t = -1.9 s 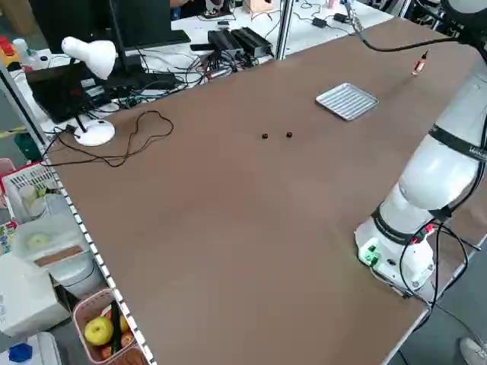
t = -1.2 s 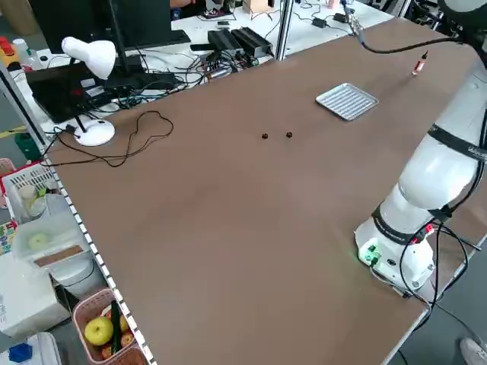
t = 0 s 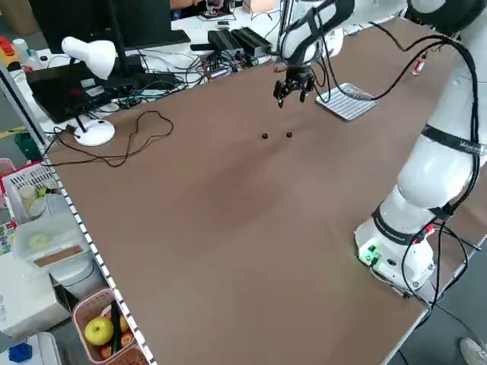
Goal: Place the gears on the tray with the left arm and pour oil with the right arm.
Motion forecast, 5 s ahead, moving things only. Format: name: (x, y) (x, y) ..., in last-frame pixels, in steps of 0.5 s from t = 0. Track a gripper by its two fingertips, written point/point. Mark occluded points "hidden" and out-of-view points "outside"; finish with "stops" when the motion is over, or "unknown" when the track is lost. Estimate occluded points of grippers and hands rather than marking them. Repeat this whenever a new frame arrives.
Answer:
small black gear: (289, 135) (289, 135) (289, 135) (289, 135) (289, 135) (289, 135) (289, 135) (290, 135) (290, 135) (302, 120) (324, 98)
small oil bottle with red label: (419, 65) (419, 65) (419, 65) (419, 65) (419, 65) (418, 65) (418, 65) (417, 63) (415, 59) (414, 53) (413, 48)
robot's left gripper: (300, 102)/(281, 107) (301, 124)/(283, 129) (298, 128)/(281, 132) (296, 130)/(281, 134) (295, 131)/(281, 135) (295, 132)/(282, 136) (295, 132)/(282, 136) (294, 133)/(283, 136) (294, 134)/(288, 136) (294, 134)/(289, 136) (328, 92)/(324, 95)
robot's right gripper: outside (430, 27)/(445, 27) (419, 54)/(434, 57) (416, 56)/(430, 61) (413, 63)/(425, 68) (414, 63)/(421, 66) (415, 63)/(420, 65) (415, 62)/(420, 65) (413, 58)/(418, 60) (412, 46)/(417, 48) (410, 43)/(416, 45)

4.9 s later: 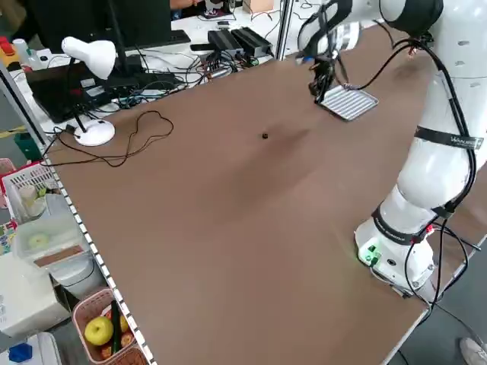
small black gear: (318, 100) (348, 90) (358, 92) (355, 98) stops
robot's left gripper: (320, 101)/(316, 103) (357, 80)/(355, 83) (359, 93)/(357, 96) (355, 97)/(353, 99) (352, 93)/(347, 99) (334, 82)/(324, 90) (314, 74)/(300, 81) (287, 82)/(271, 88) (273, 98)/(256, 105) (274, 107)/(256, 113) (265, 115)/(246, 119)
robot's right gripper: (410, 44)/(416, 46) (410, 44)/(416, 45) (408, 42)/(414, 43) (407, 39)/(413, 41) (406, 37)/(412, 39) (407, 33)/(413, 34) (407, 32)/(413, 34) (405, 36)/(411, 37) (403, 40)/(409, 41) (406, 48)/(413, 49) (403, 52)/(410, 53)

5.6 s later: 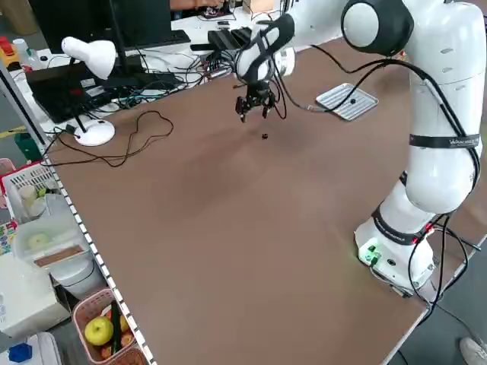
small black gear: (265, 136) (265, 136) (265, 136) (265, 136) (270, 129) (278, 119) (285, 109) (322, 89) (337, 88) (345, 93) (349, 97)
robot's left gripper: (263, 117)/(244, 121) (272, 132)/(253, 137) (272, 132)/(254, 137) (270, 134)/(256, 138) (268, 135)/(260, 138) (267, 133)/(262, 134) (286, 109)/(282, 111) (326, 88)/(323, 91) (346, 84)/(343, 87) (355, 92)/(352, 94) (352, 94)/(348, 98)

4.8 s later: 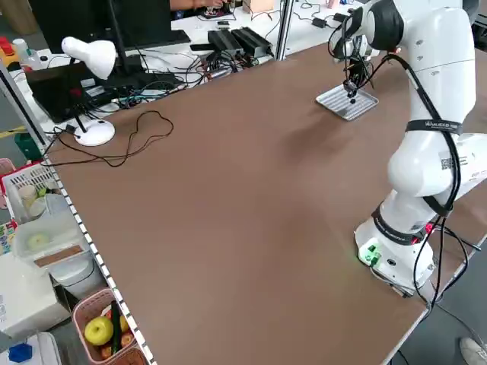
small black gear: (351, 95) (345, 100) (340, 105) stops
small oil bottle with red label: (396, 47) (390, 51) (384, 54) (380, 58) (379, 61) (377, 65) (376, 67) (376, 68) (375, 70) (374, 72) (373, 75)
robot's left gripper: (353, 94)/(349, 97) (354, 91)/(345, 97) (349, 81)/(336, 89) (329, 71)/(314, 77) (316, 68)/(300, 72) (304, 54)/(286, 58) (298, 35)/(278, 39) (293, 22)/(271, 25) (284, 20)/(262, 23) (275, 15)/(251, 19) (276, 13)/(252, 17)
robot's right gripper: (396, 44)/(402, 45) (389, 44)/(395, 46) (381, 47)/(387, 49) (377, 52)/(384, 53) (373, 57)/(379, 58) (372, 63)/(379, 62) (372, 66)/(377, 63) (372, 68)/(376, 64) (371, 73)/(374, 67) (371, 74)/(372, 68) (369, 78)/(369, 72)

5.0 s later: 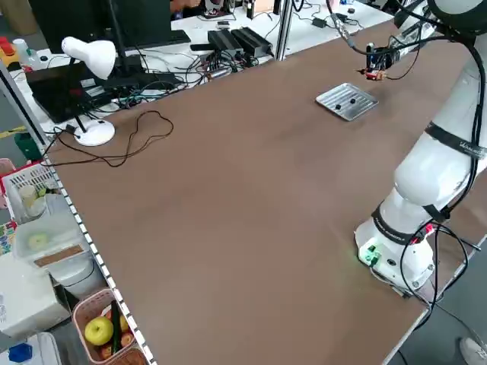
small oil bottle with red label: (373, 75) (374, 76) (374, 77) (375, 78) (377, 76) (389, 65) (401, 56) (415, 52) (428, 48) (429, 57) (429, 64)
robot's left gripper: (276, 13)/(252, 17) (275, 13)/(252, 17) (275, 13)/(253, 17) (280, 12)/(259, 19) (291, 9)/(270, 16) stops
robot's right gripper: (369, 78)/(369, 72) (371, 80)/(370, 73) (372, 82)/(369, 76) (372, 82)/(369, 76) (373, 82)/(370, 76) (381, 67)/(380, 62) (396, 57)/(398, 52) (413, 50)/(418, 46) (423, 48)/(429, 45) (426, 52)/(432, 51) (424, 65)/(430, 66)

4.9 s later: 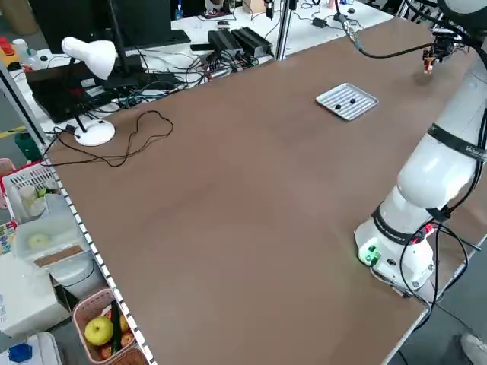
robot's right gripper: (425, 63)/(431, 64) (424, 65)/(430, 67) (426, 65)/(431, 67) (425, 68)/(431, 70) (422, 66)/(434, 71) (421, 64)/(437, 70) (430, 53)/(447, 59) (441, 20)/(458, 23) outside outside outside

